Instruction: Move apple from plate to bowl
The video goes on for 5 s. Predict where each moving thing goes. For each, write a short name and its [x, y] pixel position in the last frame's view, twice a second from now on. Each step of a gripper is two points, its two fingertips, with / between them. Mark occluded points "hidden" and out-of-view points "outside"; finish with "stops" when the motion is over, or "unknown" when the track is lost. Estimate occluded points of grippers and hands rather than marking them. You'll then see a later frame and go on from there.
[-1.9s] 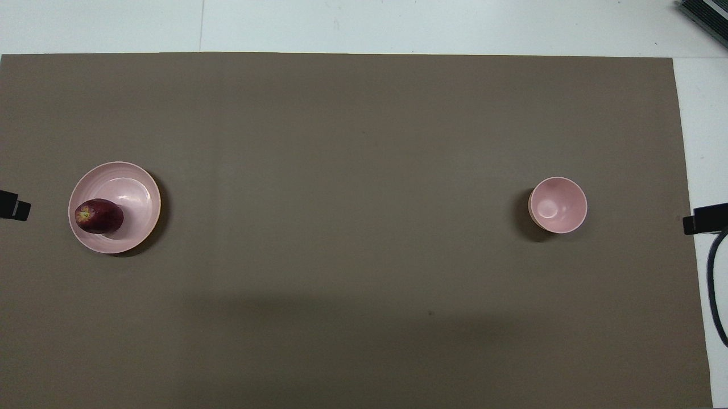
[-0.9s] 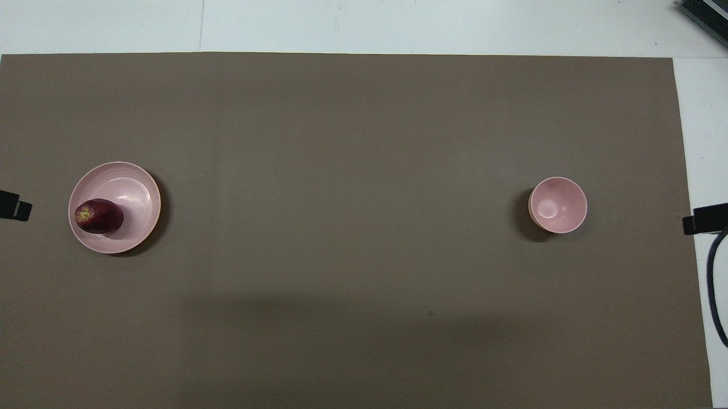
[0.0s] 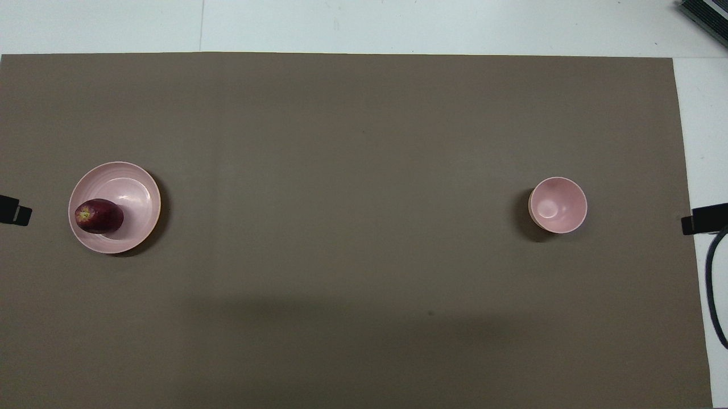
dark red apple: [99, 216] [99, 216] [99, 216] [99, 216] [99, 216] [99, 216] [100, 216] [107, 214] [145, 212] [227, 205] [293, 191]
robot's left gripper: [19, 216]/outside [32, 222]/outside [66, 211]/[10, 205] [83, 218]/[37, 214] [97, 211]/[56, 207] [107, 217]/[68, 213] [110, 214]/[79, 211] [117, 213]/[88, 209] [158, 209]/[130, 207] [237, 197]/[215, 203] [303, 175]/[283, 189]
robot's right gripper: outside/[689, 226] outside/[689, 226] outside/[689, 226] outside/[689, 226] outside/[689, 226] outside/[689, 226] outside/[689, 226] outside/[687, 226] outside/[682, 230] [640, 234]/[583, 214] [551, 231]/[514, 187]

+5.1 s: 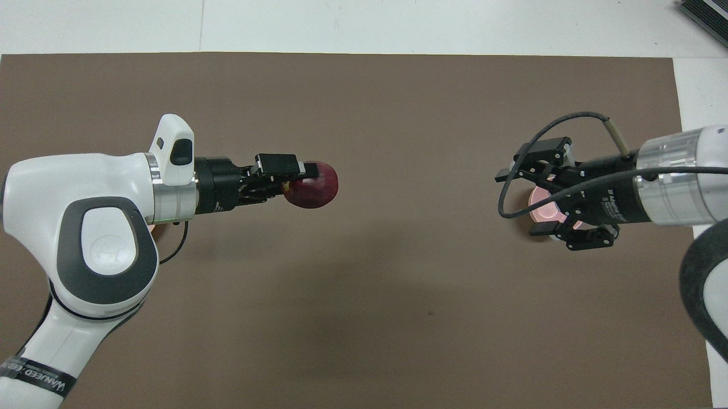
dark red apple: [311, 185] [363, 181] [381, 181] [386, 183] [387, 183] [386, 181] [400, 180] [454, 187] [541, 193] [571, 188] [568, 196]
robot's left gripper: [313, 168]/[295, 184] [363, 162]/[344, 180] [383, 161]/[362, 178] [389, 164]/[367, 181] [390, 164]/[368, 182] [388, 163]/[367, 180] [379, 151]/[354, 179] [350, 148]/[326, 175] [289, 206]/[248, 215] [195, 187]/[143, 190] [99, 178]/[33, 173]
robot's right gripper: [530, 227]/[499, 178] [458, 205]/[443, 147] [407, 208]/[391, 153] [402, 210]/[386, 155] [396, 203]/[383, 158] [395, 201]/[383, 157] [400, 196]/[388, 152] [464, 199]/[440, 165] [559, 191]/[524, 179] [591, 178]/[556, 175] [582, 188]/[549, 186]

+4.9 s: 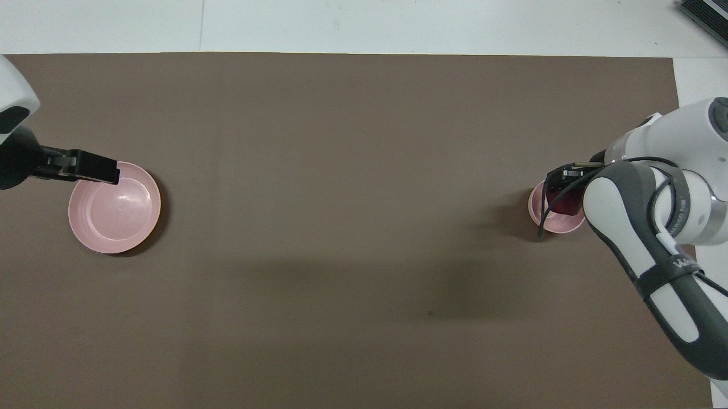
dark red apple: [569, 195] [564, 198] [558, 201] [555, 205] stops
robot's left gripper: [110, 176]/[45, 172] [56, 188]/outside [52, 190]/outside [40, 200]/outside [34, 203]/outside stops
robot's right gripper: [582, 188]/[549, 186] [579, 190]/[547, 189] [573, 192]/[541, 190] [568, 197]/[538, 196] [574, 195]/[535, 193] [607, 180]/[562, 177] [668, 195]/[610, 190] outside/[662, 197] outside/[677, 211] stops

